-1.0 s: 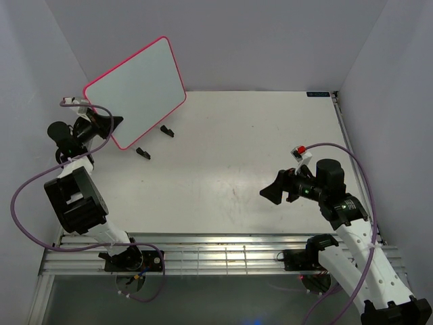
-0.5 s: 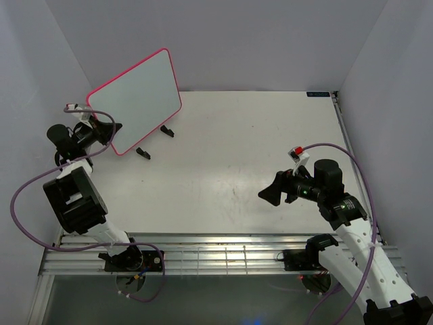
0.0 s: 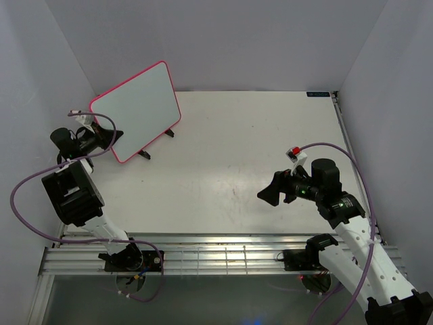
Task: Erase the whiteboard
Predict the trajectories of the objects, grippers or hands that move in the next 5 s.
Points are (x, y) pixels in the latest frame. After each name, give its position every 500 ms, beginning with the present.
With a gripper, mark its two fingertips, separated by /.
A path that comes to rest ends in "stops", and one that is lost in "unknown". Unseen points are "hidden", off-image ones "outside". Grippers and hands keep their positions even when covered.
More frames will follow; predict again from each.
pink-framed whiteboard: (138, 111) (138, 113) (134, 117) (132, 120) (131, 123) stops
robot's left gripper: (122, 131)/(122, 131) (121, 134)/(122, 134) (116, 138)/(118, 138) (116, 140)/(120, 141) (113, 142)/(124, 144) (111, 141)/(123, 143) (111, 140)/(124, 140) (114, 142)/(127, 141) (108, 147)/(124, 145) (100, 152)/(118, 146) (98, 148)/(113, 137)

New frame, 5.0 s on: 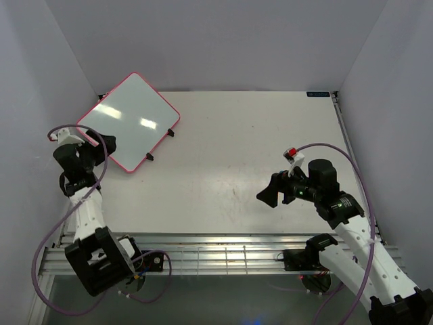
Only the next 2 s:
robot's left gripper: (98, 148)/(113, 137) (121, 153)/(144, 152) (113, 165)/(140, 165) stops
robot's right gripper: (257, 195)/(271, 187) (270, 175)/(290, 170) (300, 171)/(325, 170) (315, 175)/(342, 175) (315, 175)/(343, 175)

